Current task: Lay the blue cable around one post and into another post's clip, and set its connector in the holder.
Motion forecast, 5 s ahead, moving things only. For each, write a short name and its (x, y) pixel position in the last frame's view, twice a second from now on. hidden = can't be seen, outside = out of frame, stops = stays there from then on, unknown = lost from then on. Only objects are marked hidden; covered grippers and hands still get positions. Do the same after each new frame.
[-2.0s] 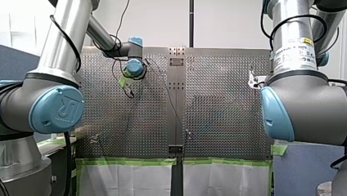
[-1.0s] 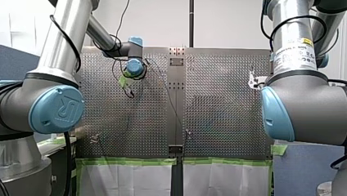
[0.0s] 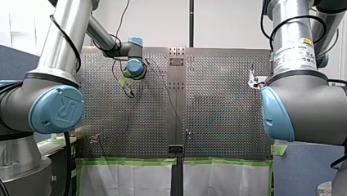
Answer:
robot's left gripper: (142, 74) (142, 76) (143, 74) (141, 73) (141, 72) (143, 67) (135, 63) (130, 59) (127, 59) (132, 58) (134, 58)

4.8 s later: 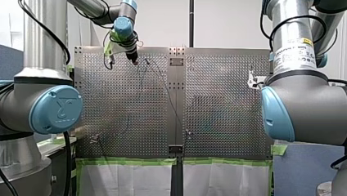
robot's left gripper: (134, 58) (134, 58) (132, 57) (130, 52) (135, 48) (139, 46) (139, 46) (140, 49) (146, 59) (149, 79) (148, 96)

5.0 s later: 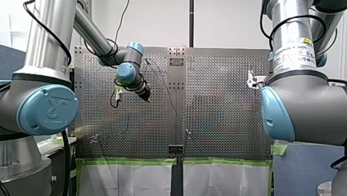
robot's left gripper: (148, 96) (146, 103) (143, 111) (144, 116) (146, 110) (148, 104) (145, 102) (143, 103) stops

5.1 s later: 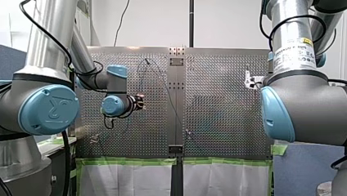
robot's left gripper: (142, 103) (142, 103) (141, 103) (141, 103) (140, 103) (140, 105) (135, 110) stops
robot's right gripper: (252, 83) (249, 84) (249, 86) (249, 84) (245, 85) (233, 82) (223, 87) (212, 97) (202, 104) (193, 109) (184, 111)

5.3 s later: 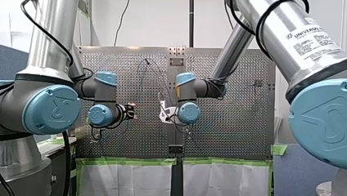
robot's right gripper: (181, 115) (171, 120) (164, 125) (173, 121) (173, 115) stops

